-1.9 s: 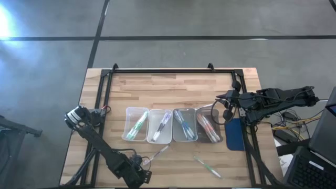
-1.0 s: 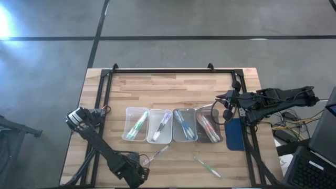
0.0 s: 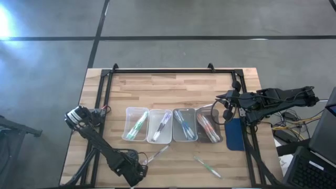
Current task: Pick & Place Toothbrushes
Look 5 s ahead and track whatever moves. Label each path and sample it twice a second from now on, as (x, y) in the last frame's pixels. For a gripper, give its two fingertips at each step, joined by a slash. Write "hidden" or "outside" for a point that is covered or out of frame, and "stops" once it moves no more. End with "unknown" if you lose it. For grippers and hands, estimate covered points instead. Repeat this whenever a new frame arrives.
teal green toothbrush: (138, 175) (137, 173) (135, 169) (134, 153) (132, 137) (132, 125) (133, 120) (134, 119) (135, 121) (135, 125) (136, 126)
robot's left gripper: (133, 171)/(138, 172) (133, 169)/(134, 169) (136, 167)/(137, 167) (147, 156)/(148, 157) (140, 134)/(140, 135) (133, 121)/(134, 122) (134, 117)/(135, 118) (135, 118)/(136, 119) (135, 120)/(136, 121) (137, 122)/(138, 123) (137, 123)/(138, 123)

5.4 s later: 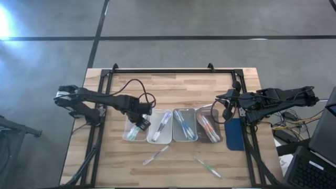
robot's left gripper: (139, 122)/(141, 124) (139, 122)/(143, 126) (137, 121)/(140, 125) (137, 116)/(141, 120) (137, 109)/(140, 113) (141, 103)/(143, 109) (145, 87)/(147, 94) (144, 83)/(146, 90) (144, 81)/(146, 87) stops
robot's right gripper: (215, 99)/(216, 98) (215, 99)/(216, 98) (215, 99)/(216, 98) (218, 93)/(219, 92) (215, 95)/(216, 92) (215, 98)/(215, 94) (208, 99)/(208, 94) (208, 104)/(208, 99) (208, 109)/(207, 105) stops

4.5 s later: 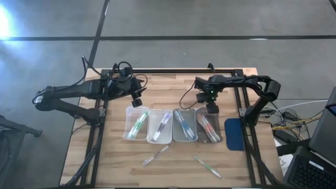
purple toothbrush: (207, 106) (206, 106) (203, 105) (200, 104) (199, 99) (196, 92) (202, 92) (193, 104) (191, 107) (190, 110) (189, 112)
robot's left gripper: (144, 80)/(146, 87) (144, 80)/(146, 87) (144, 80)/(146, 87) (144, 80)/(146, 87) (144, 80)/(146, 87) (143, 81)/(145, 87) (143, 83)/(146, 89) (156, 95)/(157, 101) (169, 105)/(169, 112) (185, 109)/(185, 117) (187, 109)/(187, 117)
robot's right gripper: (207, 108)/(206, 103) (207, 108)/(206, 104) (207, 105)/(207, 104) (208, 104)/(208, 103) (207, 100)/(207, 100) (204, 93)/(204, 93) (202, 95)/(202, 95) (193, 105)/(193, 105) (188, 112)/(188, 112) stops

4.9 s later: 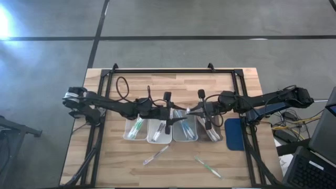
purple toothbrush: (188, 112) (189, 113) (189, 113) (189, 113) (187, 111) (179, 114) (166, 119) (162, 124) (163, 126) stops
robot's left gripper: (187, 109)/(187, 117) (189, 107)/(189, 114) (191, 111)/(191, 112) (191, 111)/(191, 113) (189, 112)/(189, 113) (170, 108)/(170, 110) (162, 119)/(163, 120) (159, 126)/(160, 126) (160, 126)/(161, 127) (160, 128)/(161, 129) (161, 129)/(162, 130)
robot's right gripper: (186, 113)/(186, 112) (186, 112)/(186, 112) (186, 113)/(186, 112) (186, 114)/(186, 111) (192, 110)/(192, 101) (202, 107)/(203, 99) stops

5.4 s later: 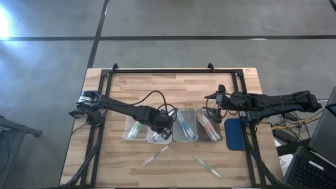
robot's left gripper: (161, 128)/(162, 128) (159, 129)/(160, 130) (159, 129)/(162, 132) (158, 127)/(162, 130) (157, 118)/(160, 122) (153, 110)/(156, 115) (158, 114)/(160, 121) (152, 111)/(153, 118) stops
robot's right gripper: (202, 107)/(204, 98) (202, 107)/(204, 99) (202, 107)/(204, 99) (202, 107)/(204, 98) (202, 107)/(203, 97) (195, 102)/(196, 93) (193, 109)/(195, 102) (201, 134)/(203, 128) (208, 154)/(211, 149) (208, 166)/(211, 161) (206, 174)/(210, 168)

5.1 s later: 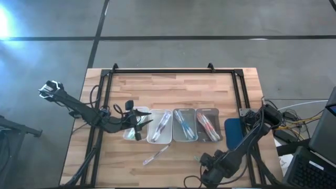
green and white toothbrush: (208, 167) (209, 167) (205, 170) (202, 173) (198, 168) (193, 154) (188, 146) (184, 146) (181, 146) stops
robot's left gripper: (151, 113)/(153, 120) (151, 113)/(153, 120) (151, 113)/(153, 119) (151, 113)/(153, 119) (151, 113)/(153, 119) (152, 114)/(153, 121) (153, 122)/(154, 127) (157, 133)/(156, 138) (172, 132)/(172, 136) (183, 136)/(183, 140) (184, 135)/(184, 139)
robot's right gripper: (206, 174)/(209, 168) (207, 170)/(210, 166) (207, 168)/(208, 167) (202, 175)/(202, 174) (199, 169)/(199, 169) (197, 156)/(197, 156) (189, 144)/(189, 144) (185, 145)/(185, 146) (184, 146)/(184, 146) (183, 145)/(183, 145) (181, 140)/(181, 140)

